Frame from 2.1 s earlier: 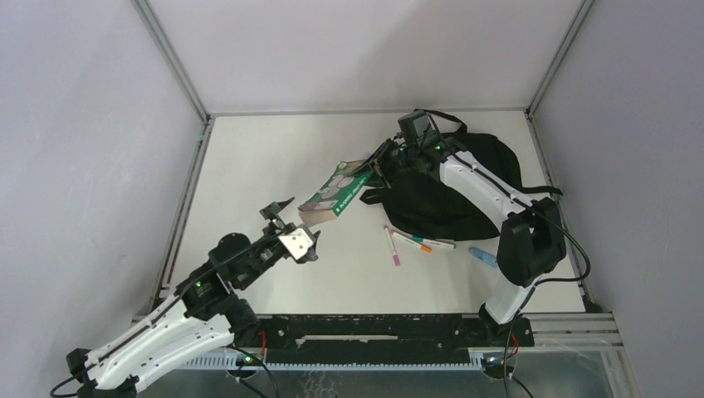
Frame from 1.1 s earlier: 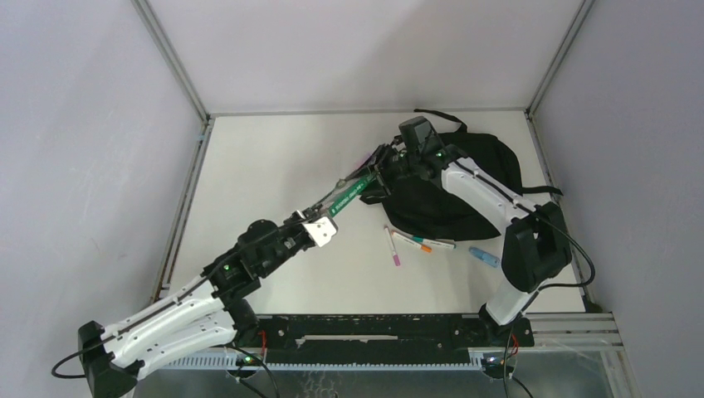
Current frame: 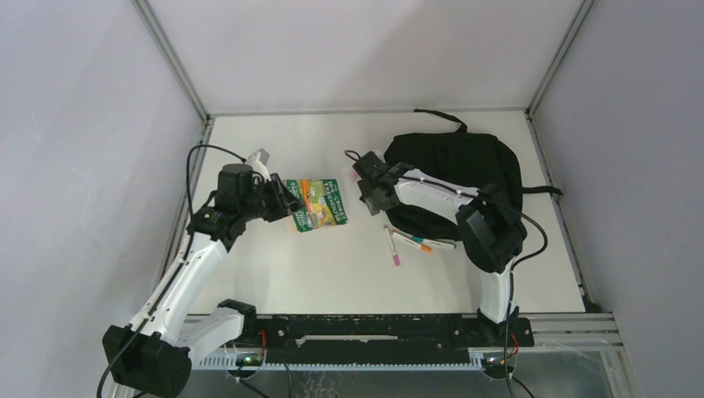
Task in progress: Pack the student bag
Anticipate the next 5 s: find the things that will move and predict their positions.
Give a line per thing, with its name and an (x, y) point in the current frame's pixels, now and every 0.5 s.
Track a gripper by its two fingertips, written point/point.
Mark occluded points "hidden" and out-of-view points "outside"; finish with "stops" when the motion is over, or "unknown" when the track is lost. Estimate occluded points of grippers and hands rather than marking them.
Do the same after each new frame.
green paperback book: (316, 204) (334, 202) (358, 196) (390, 183) (407, 183) (414, 186) (418, 189) (418, 189) (415, 190) hidden hidden
robot's left gripper: (299, 206)/(304, 204) (303, 205)/(308, 203) (342, 197)/(346, 195) (378, 169)/(381, 165) (409, 168)/(411, 164) (432, 176)/(435, 173) (426, 186)/(443, 171) (408, 184)/(427, 173) (363, 206)/(384, 197) (313, 204)/(340, 196) (319, 215)/(349, 214)
robot's right gripper: (381, 207)/(399, 199) (399, 192)/(399, 192) (428, 163)/(428, 163) (421, 169)/(421, 169) (416, 170)/(416, 170) (412, 171)/(412, 171) (417, 172)/(417, 172) (430, 169)/(430, 169) (428, 171)/(428, 171) (392, 181)/(408, 180) (489, 212)/(503, 222)

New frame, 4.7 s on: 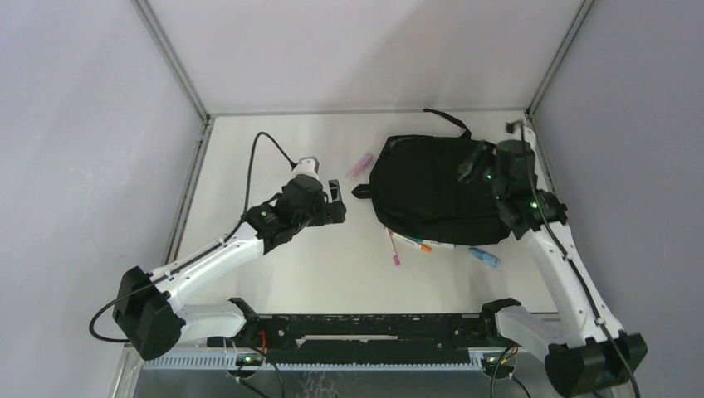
blue highlighter: (484, 256) (484, 256) (484, 256) (483, 254) (484, 254) (481, 252) (448, 244) (370, 240) (337, 242) (334, 249) (333, 251)
robot's left gripper: (314, 211)/(344, 208) (328, 218)/(358, 218) (325, 210)/(355, 210) (321, 206)/(352, 209) (323, 207)/(353, 211) (324, 210)/(354, 214) (288, 202)/(316, 194) (276, 211)/(303, 200) (273, 227)/(299, 214) (290, 238)/(316, 228) (318, 244)/(343, 239)
robot's right gripper: (461, 168)/(476, 174) (501, 255)/(507, 269) (490, 259)/(492, 273) (490, 250)/(491, 266) (492, 253)/(493, 266) (495, 259)/(495, 259) (460, 229)/(460, 229) (376, 222)/(376, 222) (327, 241)/(331, 240) (358, 213)/(369, 213) (429, 184)/(438, 187)

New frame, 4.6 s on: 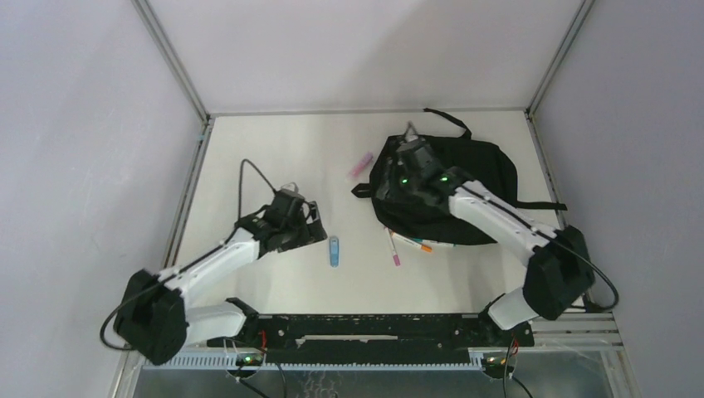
black backpack: (443, 190) (443, 190) (443, 190) (442, 190) (429, 189) stops
blue highlighter: (333, 251) (333, 251) (334, 250) (336, 250) (340, 249) (341, 248) (342, 248) (343, 248) stops
robot's left gripper: (298, 243)/(325, 235) (320, 249)/(345, 244) (332, 247)/(345, 245) (335, 245)/(341, 244) (334, 243)/(341, 243) (326, 240)/(349, 240) (330, 246)/(352, 245) (340, 243)/(353, 242) (345, 241)/(351, 241) (351, 236)/(351, 236) (338, 229)/(363, 229)
robot's right gripper: (380, 193)/(391, 195) (438, 181)/(447, 185) (458, 179)/(466, 183) (454, 179)/(461, 182) (421, 170)/(429, 171) (434, 178)/(444, 179) (432, 179)/(444, 180) (431, 184)/(441, 184) (443, 179)/(443, 179) (450, 170)/(450, 170) (446, 174)/(453, 175)

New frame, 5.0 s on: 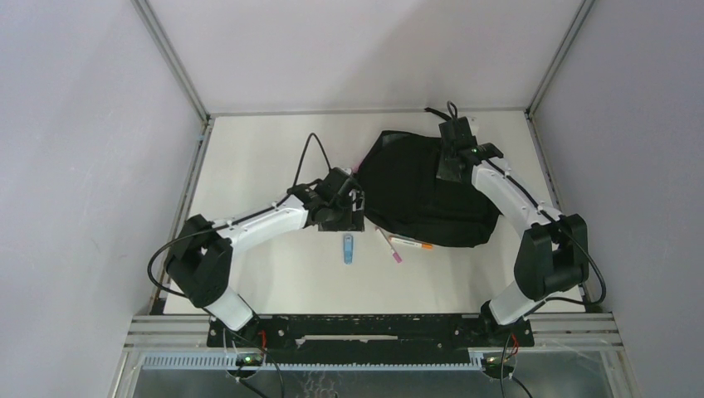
blue highlighter: (348, 248) (348, 248) (348, 248) (348, 246) (348, 246) (350, 245) (356, 238) (368, 224) (376, 217) (379, 218) (409, 193)
robot's left gripper: (339, 229)/(363, 229) (340, 242)/(362, 243) (345, 244)/(351, 244) (348, 242)/(351, 242) (348, 241)/(352, 241) (349, 240)/(353, 240) (353, 234)/(357, 234) (368, 217)/(373, 217) (376, 212)/(381, 212) (377, 212)/(381, 212) (408, 186)/(412, 186)
robot's right gripper: (446, 174)/(453, 175) (448, 173)/(455, 175) (444, 173)/(457, 176) (436, 182)/(450, 184) (427, 179)/(446, 180) (443, 181)/(443, 181) (449, 172)/(449, 172) (445, 177)/(452, 178) (436, 180)/(453, 182) (442, 183)/(452, 183) (454, 176)/(454, 176)

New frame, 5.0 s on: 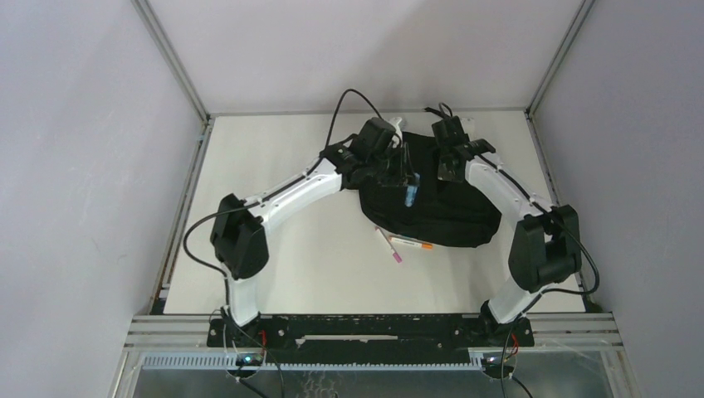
blue highlighter: (412, 190) (433, 167) (440, 179) hidden hidden hidden hidden hidden hidden hidden hidden
robot's left gripper: (412, 183)/(416, 183) (434, 161)/(437, 160) (440, 174)/(445, 172) (432, 172)/(442, 169) (380, 171)/(393, 170) (340, 162)/(358, 166) (341, 164)/(359, 168) (340, 170)/(357, 173) (338, 145)/(357, 146) (338, 162)/(357, 163) (342, 166)/(360, 169)

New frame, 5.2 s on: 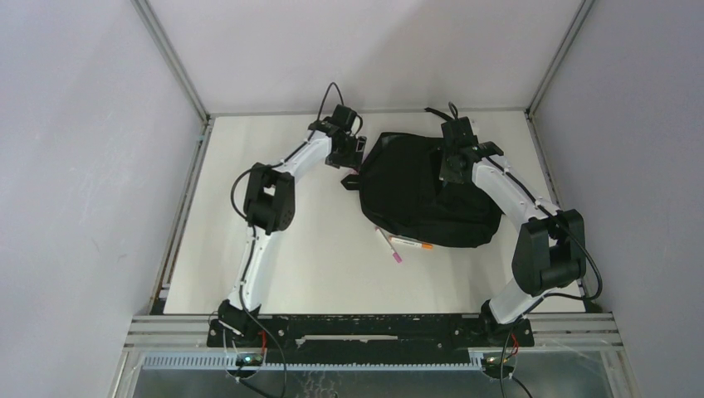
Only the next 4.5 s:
pink highlighter: (359, 166) hidden (347, 171) (330, 185) (318, 207) (319, 209) (367, 187) (418, 164) (431, 164) (438, 164)
robot's left gripper: (342, 168)/(359, 171) (345, 171)/(360, 176) (350, 173)/(358, 175) (318, 186)/(324, 187) (312, 215)/(327, 213) (313, 208)/(326, 207) (334, 198)/(335, 198) (420, 167)/(422, 166) (437, 163)/(439, 162) (431, 174)/(445, 168)

